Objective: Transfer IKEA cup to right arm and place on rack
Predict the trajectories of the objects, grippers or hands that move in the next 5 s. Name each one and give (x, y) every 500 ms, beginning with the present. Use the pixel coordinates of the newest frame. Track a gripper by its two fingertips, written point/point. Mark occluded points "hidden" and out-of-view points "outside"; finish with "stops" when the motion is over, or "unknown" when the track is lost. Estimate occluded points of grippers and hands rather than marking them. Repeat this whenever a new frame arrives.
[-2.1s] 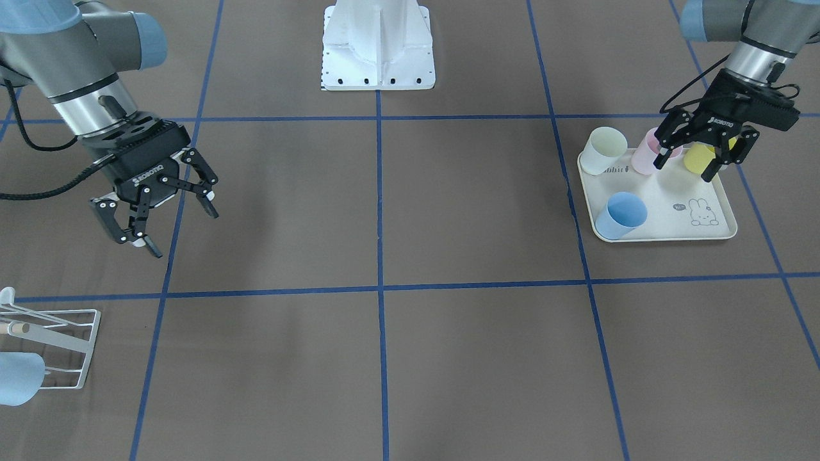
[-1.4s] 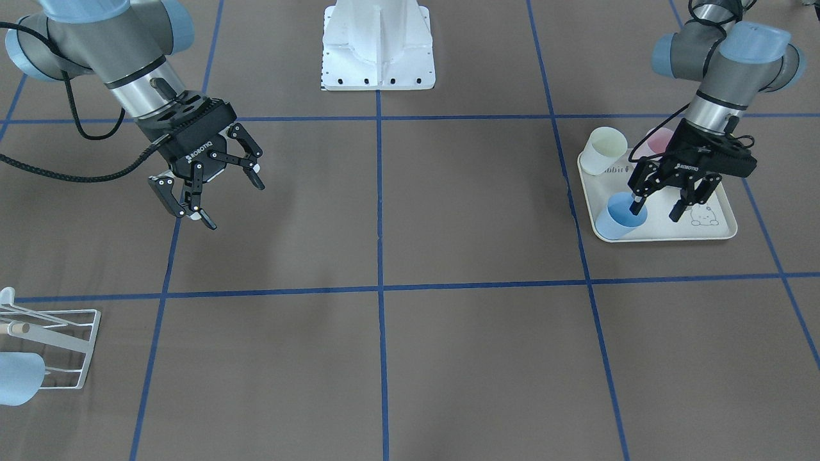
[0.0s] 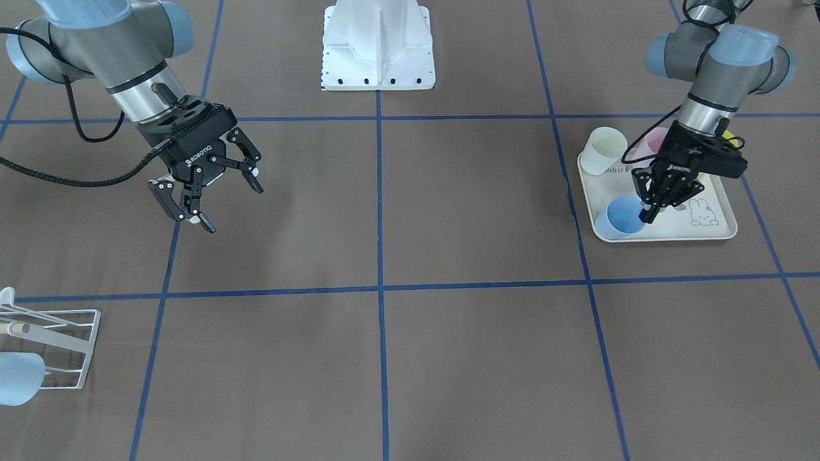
blue plastic cup: (620, 218) (611, 203) (575, 173) (517, 132) (457, 106) (418, 94) (409, 100) (401, 107) (400, 109) (399, 111) (363, 153)
robot's left gripper: (646, 220)/(642, 220) (642, 212)/(641, 212) (618, 180)/(617, 180) (551, 142)/(550, 141) (477, 115)/(477, 115) (441, 104)/(440, 103) (428, 113)/(428, 112) (429, 120)/(429, 120) (430, 121)/(429, 120) (442, 124)/(423, 107) (500, 147)/(459, 125)
robot's right gripper: (257, 193)/(214, 229) (259, 192)/(216, 228) (305, 178)/(270, 216) (365, 134)/(345, 174) (390, 106)/(373, 145) (397, 100)/(381, 139) (398, 98)/(382, 138) (398, 97)/(383, 136) (400, 104)/(388, 132) (398, 106)/(386, 134) (377, 142)/(362, 169)

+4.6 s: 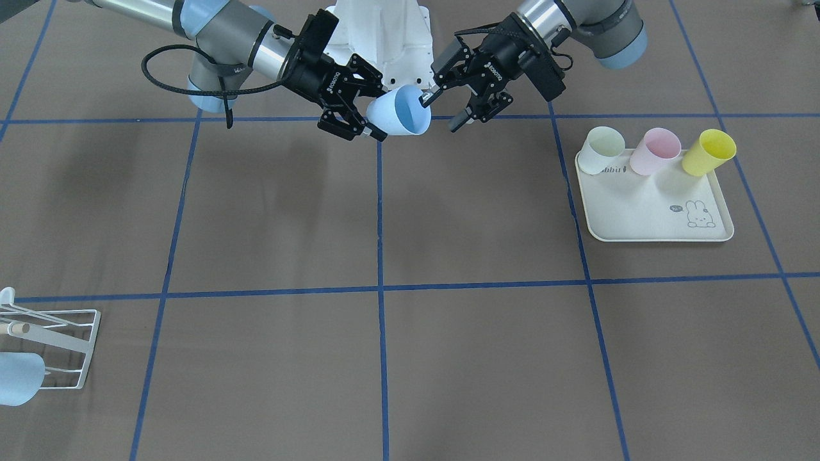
blue plastic cup: (398, 111) (355, 162) (312, 212) (202, 254) (1, 282) hidden hidden hidden hidden hidden hidden
robot's left gripper: (448, 126)/(425, 107) (516, 148)/(473, 127) (622, 154)/(572, 136) (718, 155)/(662, 136) (715, 148)/(663, 128) (704, 140)/(655, 119) stops
robot's right gripper: (397, 108)/(385, 136) (369, 153)/(354, 180) (304, 210)/(284, 236) (152, 252)/(129, 277) outside outside outside outside outside outside outside

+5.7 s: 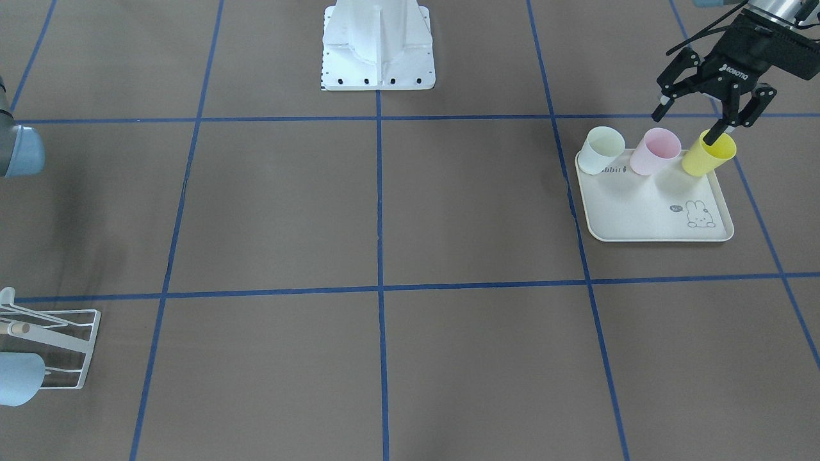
robot's left gripper: (704, 142)/(656, 120) (704, 142)/(656, 121) (704, 142)/(656, 121) (704, 142)/(656, 121) (703, 142)/(655, 120) (704, 142)/(656, 120) (706, 144)/(657, 122) (730, 153)/(682, 136) (748, 153)/(700, 140) (727, 156)/(683, 143) (708, 156)/(668, 142)
robot's right gripper: outside outside outside outside outside outside outside (13, 252)/outside (110, 204)/(62, 240) (165, 170)/(122, 207) (181, 158)/(138, 196)

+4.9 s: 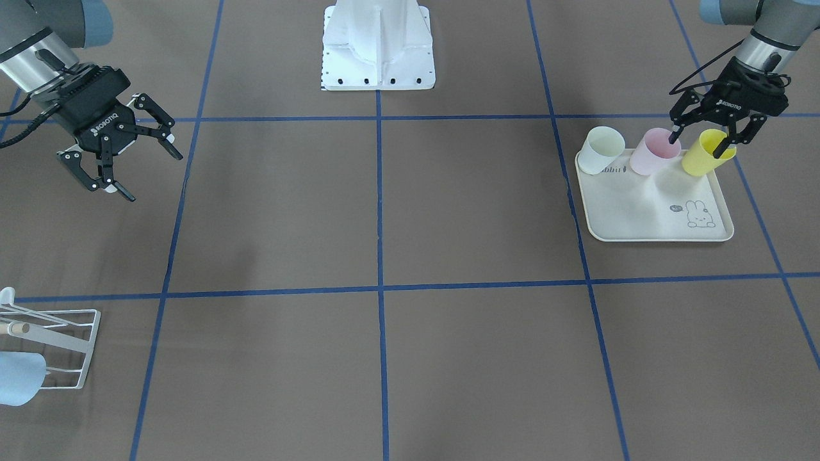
pink plastic cup: (655, 151) (655, 151) (655, 151) (657, 149) (676, 144) (632, 114) (588, 85) (503, 76) (438, 72) (427, 78) (417, 80)
robot's left gripper: (714, 156)/(672, 142) (690, 155)/(661, 145) (679, 155)/(663, 149) (672, 151)/(671, 151) (702, 143)/(701, 143) (694, 116)/(693, 116) (622, 93)/(621, 92) (515, 78)/(515, 77) (465, 83)/(464, 82) (455, 92)/(454, 91) (446, 91)/(446, 91)
robot's right gripper: (178, 161)/(135, 199) (187, 154)/(144, 192) (189, 154)/(147, 192) (190, 153)/(149, 191) (212, 150)/(174, 189) (282, 126)/(256, 168) (354, 109)/(334, 151) (395, 104)/(379, 145) (402, 97)/(387, 138) (407, 82)/(395, 123) (409, 78)/(397, 119)

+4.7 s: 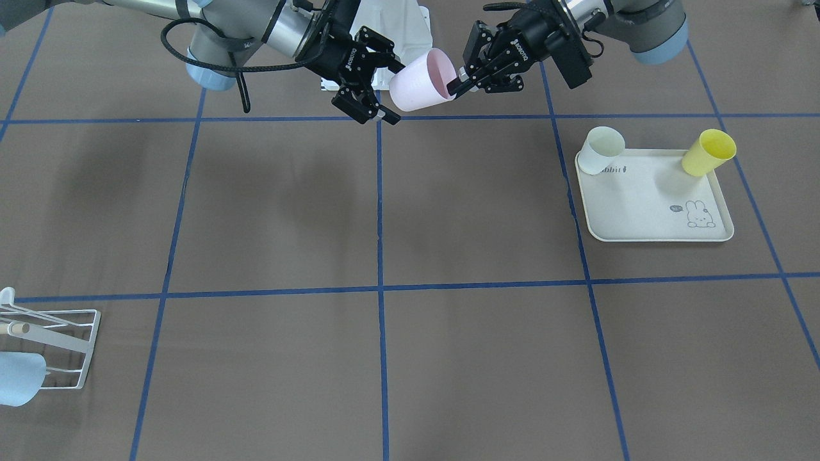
pink plastic cup: (422, 81) (415, 79) (415, 79) (413, 81) (412, 83) (410, 85) (409, 87) (408, 90) (397, 101) (329, 141) (239, 192)
robot's left gripper: (451, 92)/(451, 92) (444, 91)/(443, 90) (443, 91)/(443, 90) (444, 92)/(443, 91) (443, 92)/(442, 92) (438, 92)/(437, 92) (437, 91)/(436, 91) (448, 97)/(432, 80) (496, 114)/(464, 83) (606, 125)/(566, 99) (738, 124)/(687, 100)
robot's right gripper: (409, 78)/(397, 119) (409, 78)/(397, 119) (409, 78)/(397, 119) (409, 80)/(398, 119) (409, 80)/(398, 119) (408, 81)/(397, 119) (408, 86)/(399, 117) (405, 89)/(396, 119) (393, 100)/(383, 129) (341, 151)/(321, 177) (256, 187)/(230, 209)

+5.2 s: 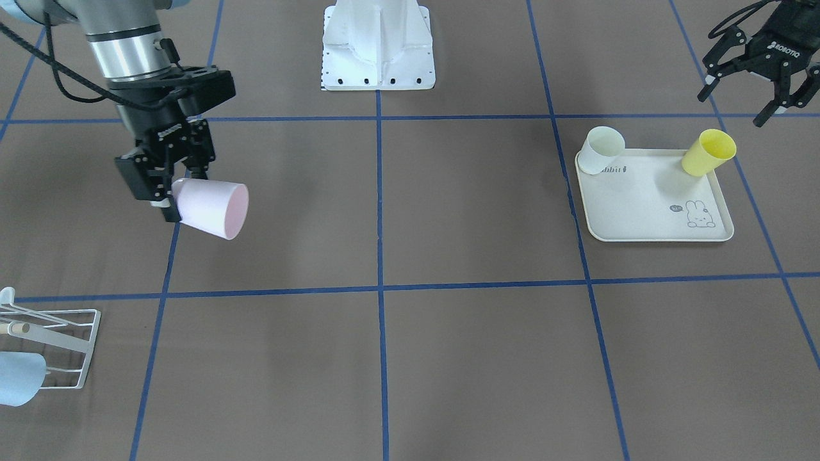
robot's right gripper: (208, 197)/(180, 219) outside outside outside outside outside outside outside outside outside outside

